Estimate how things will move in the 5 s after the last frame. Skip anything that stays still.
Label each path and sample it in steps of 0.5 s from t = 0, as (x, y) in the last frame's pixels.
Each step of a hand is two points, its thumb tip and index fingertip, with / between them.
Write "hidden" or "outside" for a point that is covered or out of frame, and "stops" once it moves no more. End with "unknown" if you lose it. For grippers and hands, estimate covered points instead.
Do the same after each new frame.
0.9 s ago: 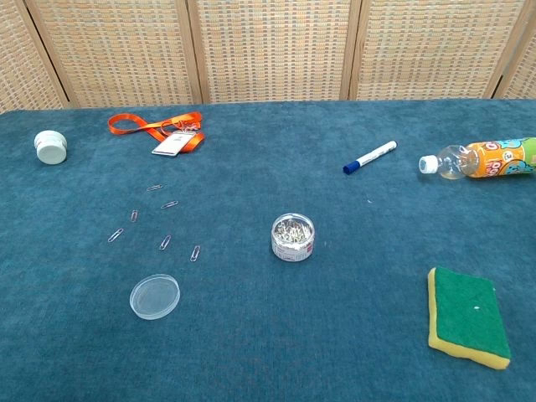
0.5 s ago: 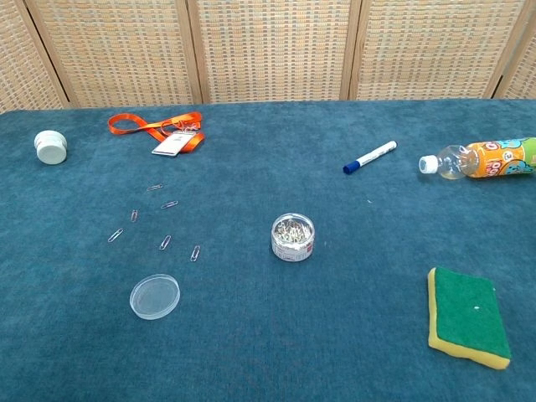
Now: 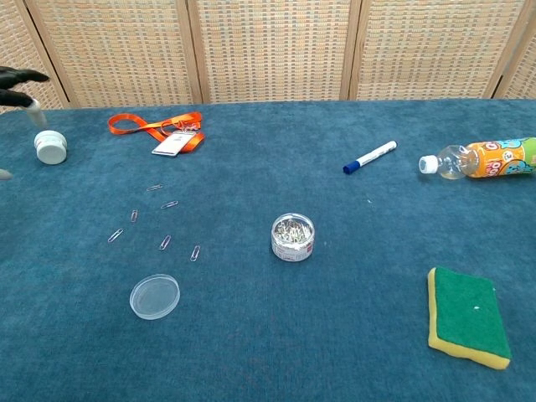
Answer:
small metal paper clip: (134, 216) (134, 216) (134, 216) (134, 216) (134, 216) (134, 216) (134, 216) (134, 216) (134, 213) (148, 191) (227, 178)
five-fingered robot hand: (11, 176)/(44, 126) (71, 200)/(99, 172) (103, 212)/(129, 194) (118, 215)/(140, 200) (125, 219)/(145, 206) (128, 220)/(134, 212) (129, 218)/(136, 211) (130, 217)/(137, 212) (132, 216)/(134, 211) (147, 193)/(148, 188) (226, 181)/(226, 175)

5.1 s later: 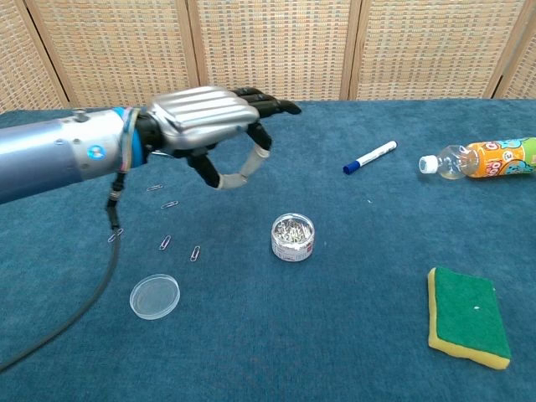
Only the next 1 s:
small metal paper clip: (245, 178) (276, 207) (278, 215)
five-fingered robot hand: (244, 180)/(244, 174) (275, 209)/(276, 203) (277, 217)/(278, 212)

